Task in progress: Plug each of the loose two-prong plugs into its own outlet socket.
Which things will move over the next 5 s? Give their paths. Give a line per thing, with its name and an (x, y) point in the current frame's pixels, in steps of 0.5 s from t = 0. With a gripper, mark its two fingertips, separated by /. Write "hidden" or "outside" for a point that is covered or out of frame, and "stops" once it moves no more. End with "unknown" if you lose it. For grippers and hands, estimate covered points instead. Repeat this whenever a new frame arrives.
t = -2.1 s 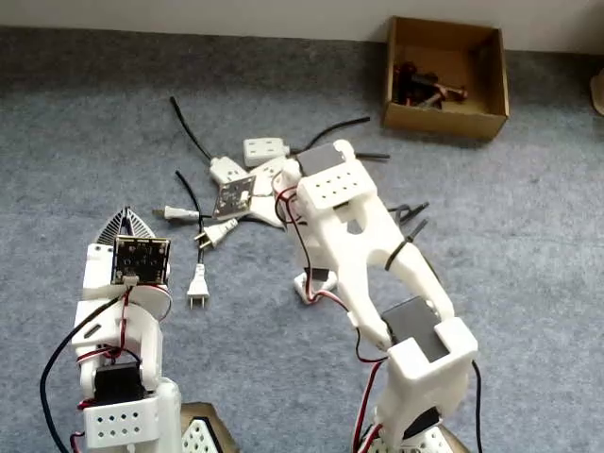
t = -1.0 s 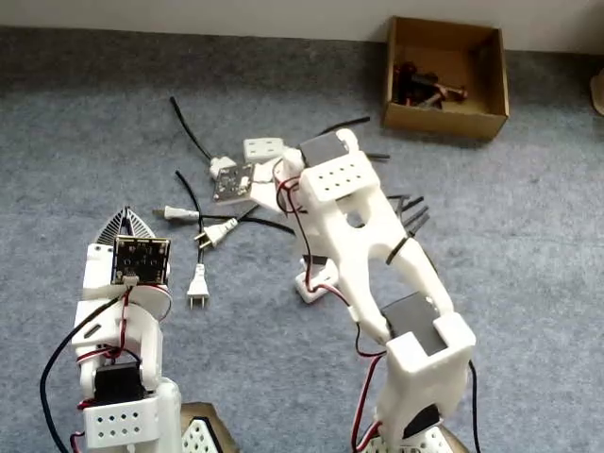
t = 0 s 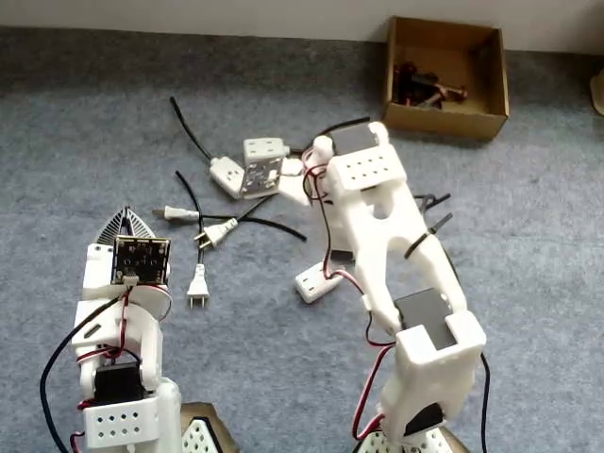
white outlet socket with black cord: (318, 282) (318, 282) (318, 282) (318, 282) (318, 282) (318, 282) (318, 282) (312, 285) (299, 291) (286, 297) (282, 299)
right gripper: (340, 259)/(344, 246) (340, 257)/(344, 245) (340, 259)/(345, 247) (341, 263)/(345, 250) (337, 256)/(342, 244) (335, 253)/(339, 241) (334, 261)/(338, 249) (325, 268)/(330, 256) (311, 276)/(315, 263) (297, 283)/(302, 270) (293, 286)/(298, 274)

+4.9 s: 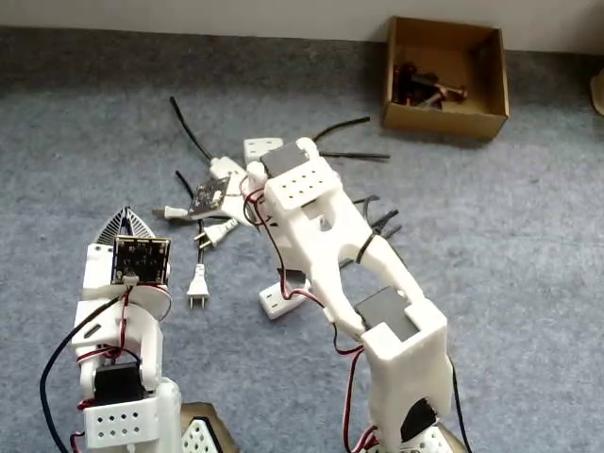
white outlet socket with black cord: (283, 298) (279, 304) (274, 306) (272, 307) (272, 307) (272, 307) (277, 310) stops
right gripper: (294, 285)/(299, 273) (287, 291)/(292, 279) (281, 295)/(285, 283) (277, 297)/(282, 285) (277, 297)/(281, 285) (277, 297)/(281, 285) (279, 304)/(285, 292) (277, 299)/(284, 283) (275, 294)/(283, 274) (269, 254)/(283, 235) (301, 198)/(321, 183)

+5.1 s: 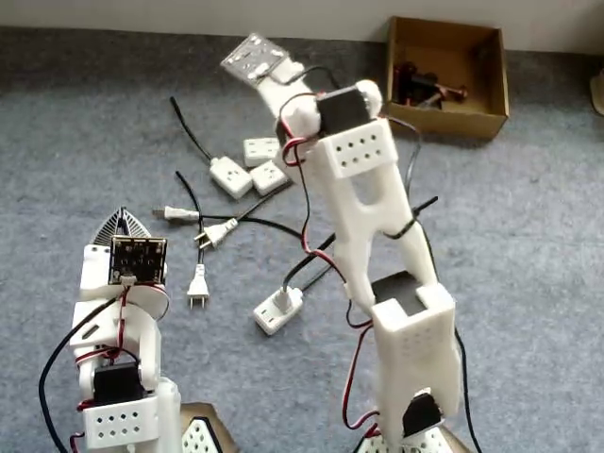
left gripper: (120, 209)/(125, 209) (138, 206)/(142, 206) (173, 229)/(177, 231) (210, 254)/(215, 257) (247, 279)/(252, 283) (260, 300)/(272, 311) (262, 300)/(281, 318) (264, 297)/(290, 320) (264, 295)/(292, 319) (264, 297)/(294, 326) (264, 297)/(295, 327)
right gripper: (310, 187)/(330, 174) (389, 184)/(411, 175) (416, 236)/(437, 230) (414, 248)/(434, 243) (413, 259)/(431, 255) (412, 265)/(429, 261) stops

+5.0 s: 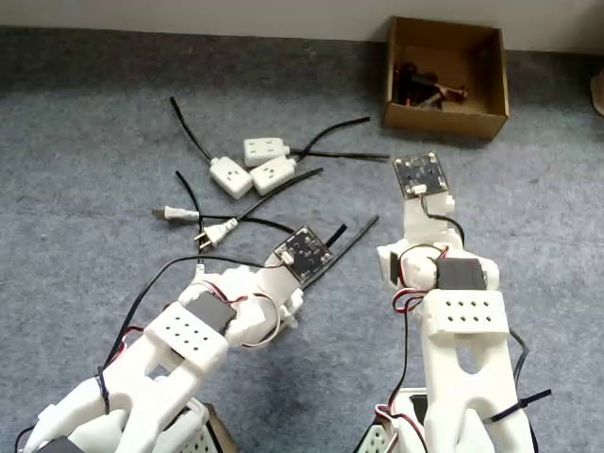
white outlet socket with black cord: (278, 310) (278, 310) hidden (273, 292) hidden hidden hidden hidden hidden hidden hidden
white two-prong plug with black cord: (283, 299) hidden hidden hidden hidden hidden (293, 331) (293, 332) (293, 331) (285, 320) (262, 286)
left gripper: (264, 297)/(295, 327) (263, 300)/(293, 331) (261, 297)/(292, 327) (257, 287)/(282, 316) (258, 282)/(275, 314) (263, 284)/(273, 321) (267, 286)/(272, 325) (269, 290)/(272, 321) (270, 292)/(271, 318) (260, 286)/(264, 309) (233, 262)/(244, 279)

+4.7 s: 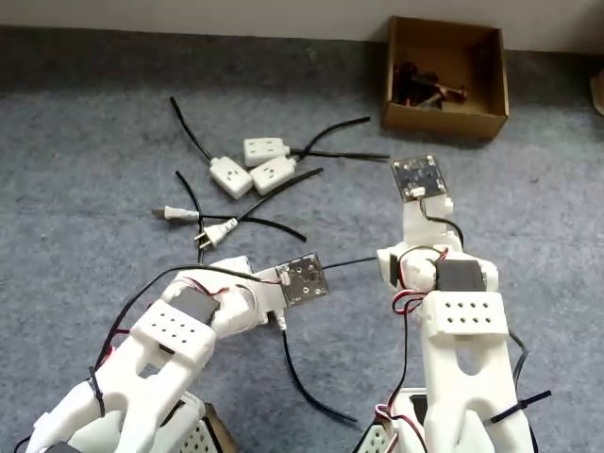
white two-prong plug with black cord: (279, 312) (250, 269) (189, 217) (72, 188) (13, 181) (1, 183) hidden hidden hidden hidden hidden
left gripper: (253, 282)/(260, 304) (219, 248)/(233, 262) (152, 216)/(172, 222) (68, 206)/(89, 206) outside outside outside outside (24, 154)/(69, 155) (64, 150)/(107, 153) (139, 149)/(177, 161)

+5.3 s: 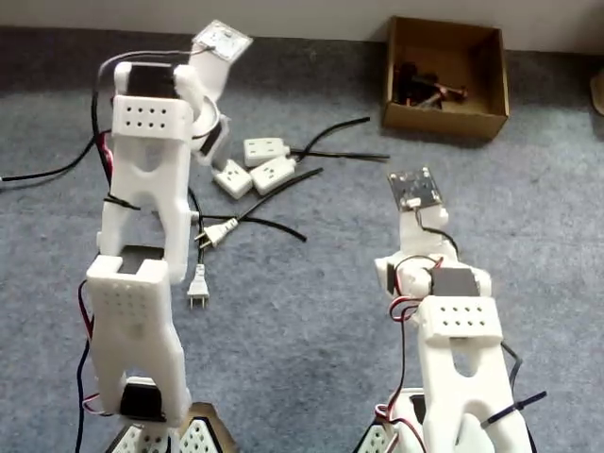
left gripper: (187, 150)/(221, 171) (218, 154)/(238, 188) (199, 151)/(226, 176) (220, 155)/(244, 186) (232, 154)/(252, 185) (229, 154)/(246, 186) (227, 156)/(241, 188) (226, 159)/(238, 191) (219, 158)/(242, 186) (220, 158)/(243, 183) (230, 159)/(253, 183)

